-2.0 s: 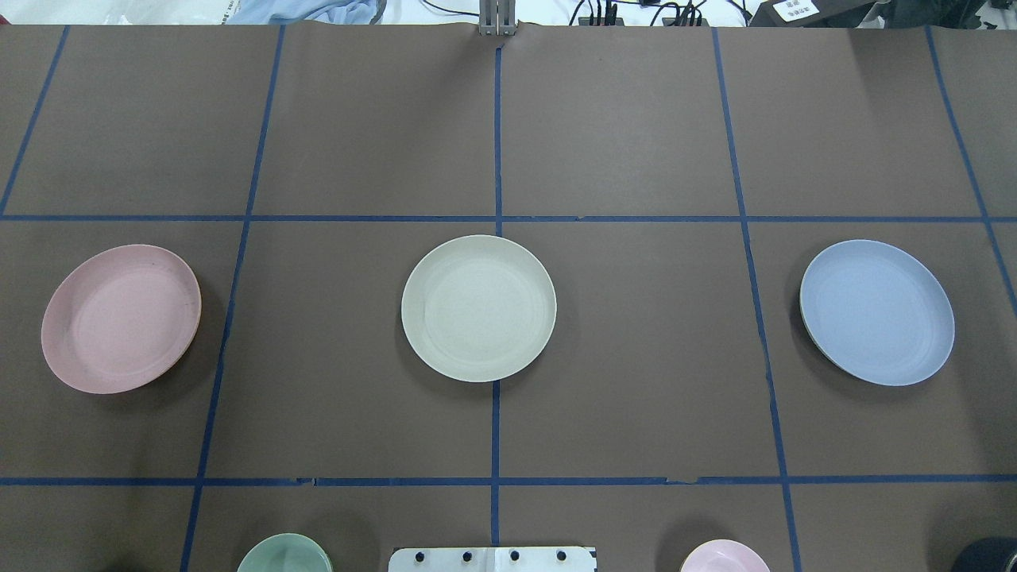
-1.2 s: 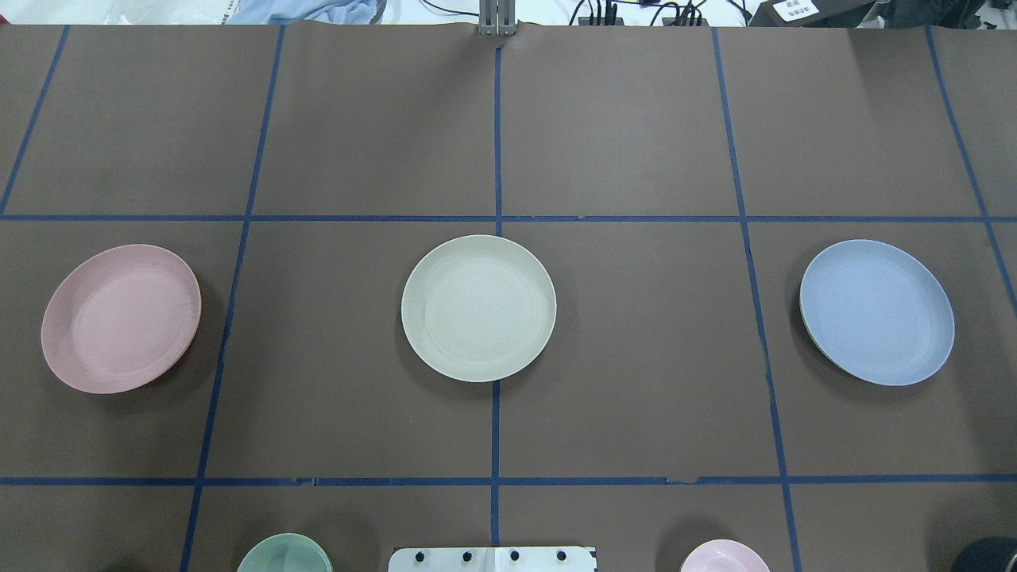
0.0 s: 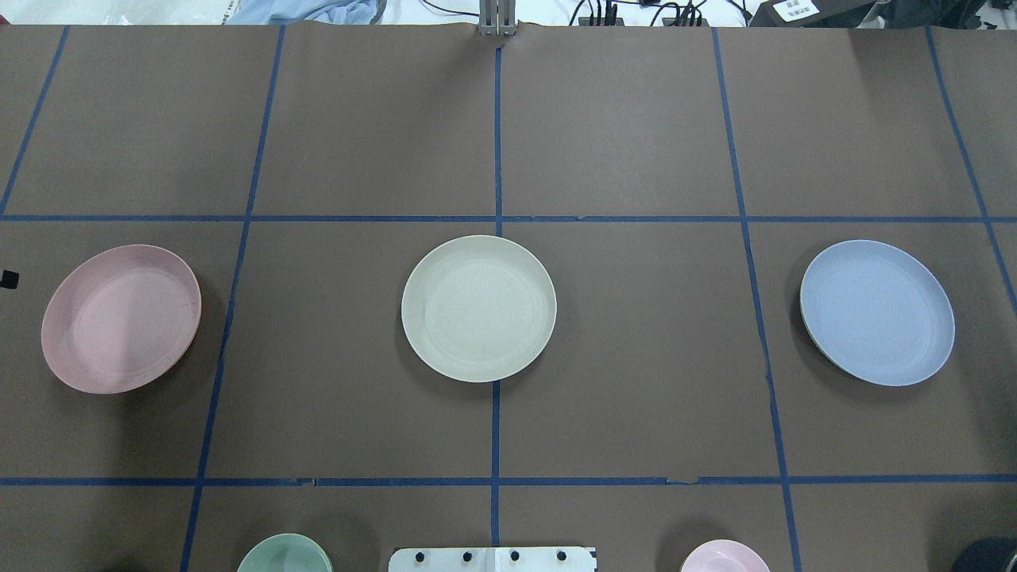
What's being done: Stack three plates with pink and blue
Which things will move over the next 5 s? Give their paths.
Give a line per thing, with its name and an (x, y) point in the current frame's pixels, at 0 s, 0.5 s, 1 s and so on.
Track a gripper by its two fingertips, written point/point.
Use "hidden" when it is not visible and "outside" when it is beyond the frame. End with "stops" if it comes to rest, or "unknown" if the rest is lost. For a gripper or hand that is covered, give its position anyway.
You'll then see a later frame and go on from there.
pink plate: (121, 318) (121, 318) (121, 319) (126, 327) (132, 346) (128, 305) (173, 262) (231, 247) (327, 264) (423, 281) (478, 304)
blue plate: (877, 311) (877, 311) (877, 311) (877, 311) (877, 311) (877, 311) (879, 312) (882, 310) (874, 299) (865, 287) (849, 263)
robot's left gripper: outside/(12, 278) outside/(41, 308) (25, 326)/(71, 323) (50, 334)/(75, 333) (57, 340)/(60, 339) (46, 307)/(49, 306) (83, 266)/(85, 265) (147, 252)/(150, 251) (296, 277)/(298, 276) (380, 293)/(383, 292) (396, 312)/(405, 308)
robot's right gripper: outside outside (967, 258)/outside (945, 273)/(998, 274) (932, 285)/(985, 284) (925, 301)/(979, 297) (924, 318)/(972, 313) (933, 319)/(947, 318) (934, 307)/(938, 306) (939, 278)/(942, 278) (924, 258)/(927, 259)

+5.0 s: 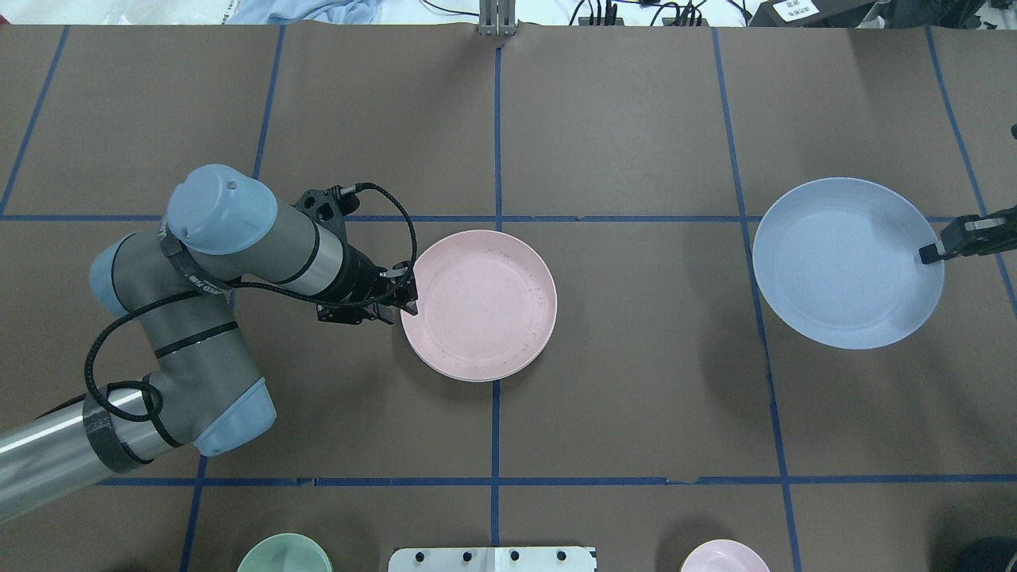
blue plate: (849, 262) (788, 239) (682, 238) (498, 280) (478, 296) (478, 305) stops
robot's left gripper: (395, 312)/(407, 308) (337, 271)/(390, 247) (237, 220)/(293, 205) (117, 197)/(176, 195) (86, 196)/(147, 197) (84, 195)/(144, 196) (15, 173)/(78, 185) outside outside outside outside
robot's right gripper: (923, 257)/(926, 257) (856, 234)/(858, 235) (698, 246)/(701, 247) (579, 283)/(582, 284) (553, 296)/(557, 297) (579, 254)/(621, 264) (709, 217)/(775, 215) (918, 223)/(982, 203) outside outside outside

